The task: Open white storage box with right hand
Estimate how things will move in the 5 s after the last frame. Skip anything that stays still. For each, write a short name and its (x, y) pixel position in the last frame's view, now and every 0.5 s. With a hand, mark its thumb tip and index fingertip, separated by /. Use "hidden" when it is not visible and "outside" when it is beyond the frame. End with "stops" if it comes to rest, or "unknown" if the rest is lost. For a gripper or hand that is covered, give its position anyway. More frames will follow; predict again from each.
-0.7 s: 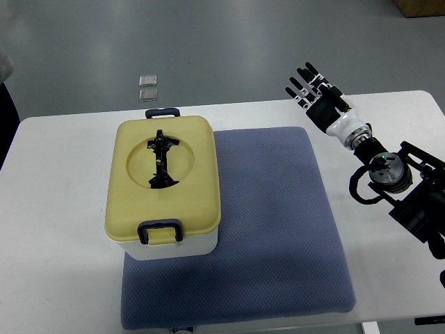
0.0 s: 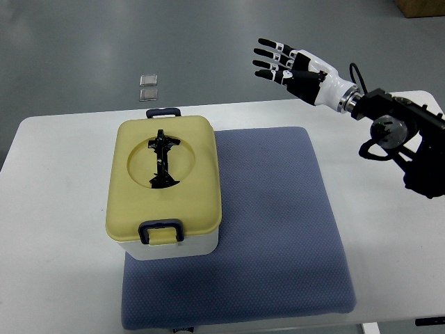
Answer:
yellow lid with black handle: (163, 177) (163, 177) (163, 177) (163, 177) (163, 177) (163, 177) (163, 176) (144, 154) (220, 116) (305, 118) (294, 179)
white and black robot hand: (278, 76)/(256, 73) (222, 114)/(174, 93) (191, 147)/(129, 118) (186, 166)/(125, 139) (170, 170)/(107, 142) (168, 169)/(110, 146) (163, 156)/(131, 149) (154, 118)/(130, 119) (226, 79)/(202, 80) (304, 88)/(283, 88) (296, 153)/(279, 155)

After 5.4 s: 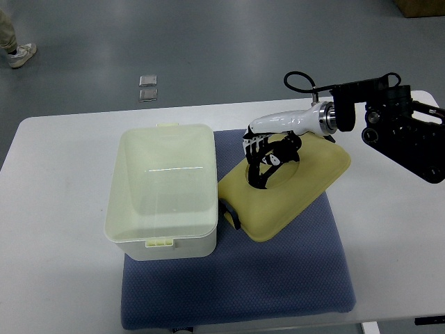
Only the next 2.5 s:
yellow lid with black handle: (284, 185) (282, 196) stops
white and black robot hand: (265, 161)/(250, 164) (271, 176)/(230, 149) (301, 168)/(258, 131) (298, 93)/(269, 66) (304, 46)/(289, 33) (330, 67)/(321, 40)

